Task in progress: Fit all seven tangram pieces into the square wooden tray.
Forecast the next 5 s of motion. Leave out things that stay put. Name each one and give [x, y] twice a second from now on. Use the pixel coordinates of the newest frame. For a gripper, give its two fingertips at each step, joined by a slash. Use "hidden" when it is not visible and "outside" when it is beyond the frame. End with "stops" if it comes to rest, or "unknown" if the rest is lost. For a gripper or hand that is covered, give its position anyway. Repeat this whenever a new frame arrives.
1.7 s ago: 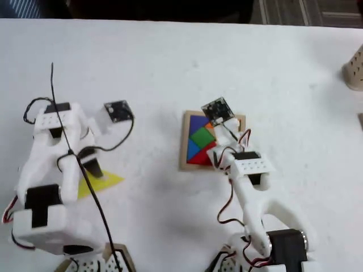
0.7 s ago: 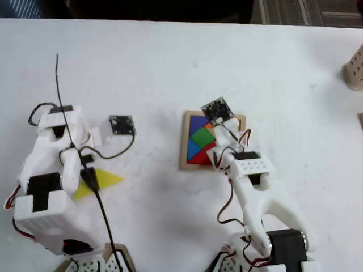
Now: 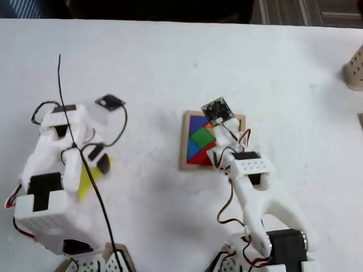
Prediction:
yellow triangle tangram piece: [91, 176] [91, 176] [90, 176] [90, 176] [90, 176] [90, 176] [85, 178] [79, 180] stops
left gripper: [105, 173]/[85, 165] [99, 156]/[85, 158] [92, 140]/[64, 146] [105, 150]/[63, 155] [105, 162]/[65, 168] [103, 166]/[64, 170] [97, 170]/[64, 171] [91, 174]/[66, 172] [90, 174]/[65, 173] [86, 174]/[63, 173] [82, 177]/[61, 177]
right gripper: [216, 158]/[223, 155] [216, 158]/[223, 155] [216, 158]/[223, 155] [216, 160]/[223, 157] [218, 166]/[224, 163] [220, 175]/[227, 172] [224, 179]/[231, 176] [230, 173]/[237, 171] [231, 169]/[238, 166] stops

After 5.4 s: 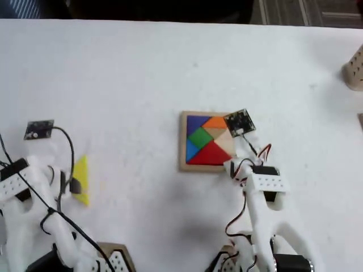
yellow triangle tangram piece: [79, 180] [79, 180] [79, 180] [79, 180] [79, 179] [79, 176] [90, 175] [99, 176] stops
left gripper: [80, 190]/[60, 192] [99, 183]/[60, 193] [96, 182]/[62, 189] [94, 181]/[63, 185] [90, 179]/[64, 180] [84, 173]/[65, 176] [90, 173]/[76, 174] [100, 172]/[85, 172] [108, 169]/[88, 169] [112, 169]/[87, 169] [116, 170]/[86, 170]

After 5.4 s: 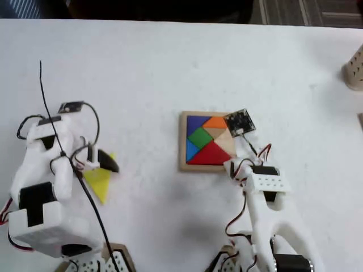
yellow triangle tangram piece: [100, 177] [101, 176] [102, 176] [108, 177] [116, 182] [118, 186] [115, 184] [116, 173] [138, 148] [168, 128] [209, 125]
left gripper: [118, 171]/[85, 171] [120, 176]/[87, 171] [118, 179]/[90, 172] [109, 175]/[97, 172] [116, 179]/[107, 176] [124, 184]/[115, 181] [123, 185]/[114, 181] [123, 172]/[115, 169] [144, 148]/[135, 146] [174, 127]/[165, 126] [214, 122]/[206, 122]
right gripper: [232, 168]/[239, 166] [232, 168]/[239, 166] [232, 168]/[239, 166] [232, 168]/[239, 166] [232, 168]/[239, 166] [232, 168]/[239, 166] [232, 168]/[239, 166] [235, 168]/[242, 166] [249, 168]/[256, 167] [261, 169]/[268, 168] [267, 169]/[274, 169]

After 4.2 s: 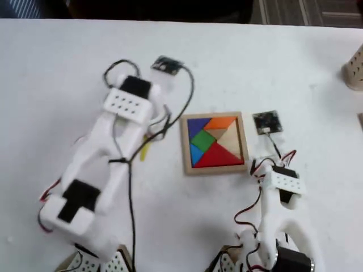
yellow triangle tangram piece: [146, 138] [183, 122] [218, 129] [231, 132] [229, 128] [230, 128] [231, 130] [231, 130] [231, 130] [231, 130] [231, 133]
left gripper: [152, 138]/[143, 137] [188, 120]/[179, 120] [223, 127]/[215, 126] [238, 132]/[226, 131] [233, 127]/[212, 126] [219, 118]/[191, 117] [195, 114]/[163, 112] [144, 129]/[108, 129] [128, 149]/[89, 155] [119, 152]/[86, 157] [95, 156]/[87, 157]
right gripper: [255, 168]/[261, 167] [265, 169]/[272, 169] [267, 169]/[274, 169] [267, 169]/[274, 169] [267, 169]/[274, 169] [267, 169]/[274, 169] [267, 169]/[274, 169] [263, 167]/[270, 167] [252, 157]/[259, 156] [236, 131]/[243, 129] [223, 120]/[230, 119]

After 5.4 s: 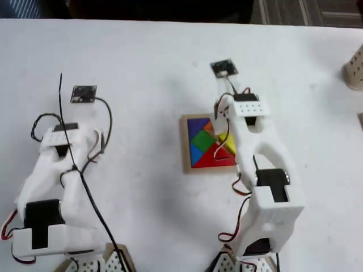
yellow triangle tangram piece: [233, 138] [234, 141] [236, 143] [234, 143] [227, 142] [218, 145] [208, 148] [202, 151] [200, 153] [200, 155] [200, 160]
square wooden tray with coloured pieces: [215, 143] [215, 143] [215, 143] [214, 143] [210, 143] [200, 146] [191, 148] [184, 150] [181, 150] [181, 152] [181, 158]
left gripper: [95, 156]/[87, 157] [95, 156]/[87, 157] [95, 156]/[87, 157] [96, 156]/[88, 157] [96, 157]/[88, 157] [96, 158]/[88, 159] [95, 160]/[87, 160] [95, 161]/[87, 161] [95, 161]/[87, 161] [95, 164]/[87, 164] [97, 170]/[89, 170]
right gripper: [221, 130]/[227, 128] [238, 137]/[244, 136] [251, 145]/[257, 145] [247, 153]/[254, 153] [242, 151]/[249, 151] [232, 148]/[239, 147] [223, 146]/[230, 144] [215, 138]/[222, 136] [201, 124]/[208, 123] [190, 127]/[197, 125] [202, 148]/[208, 147]

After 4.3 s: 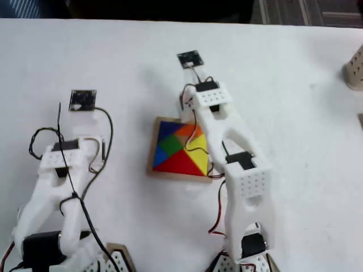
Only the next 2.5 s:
yellow triangle tangram piece: [200, 153] [200, 158] [200, 164] [200, 169] stops
square wooden tray with coloured pieces: [181, 150] [181, 155] [181, 161] [181, 167] stops
left gripper: [95, 161]/[87, 161] [96, 167]/[88, 167] [98, 174]/[90, 174] [99, 180]/[91, 180] [100, 188]/[92, 188] [100, 196]/[92, 196]
right gripper: [186, 118]/[193, 117] [197, 140]/[204, 138] [208, 161]/[215, 159] [220, 182]/[226, 181] [218, 189]/[228, 187] [217, 196]/[230, 193]

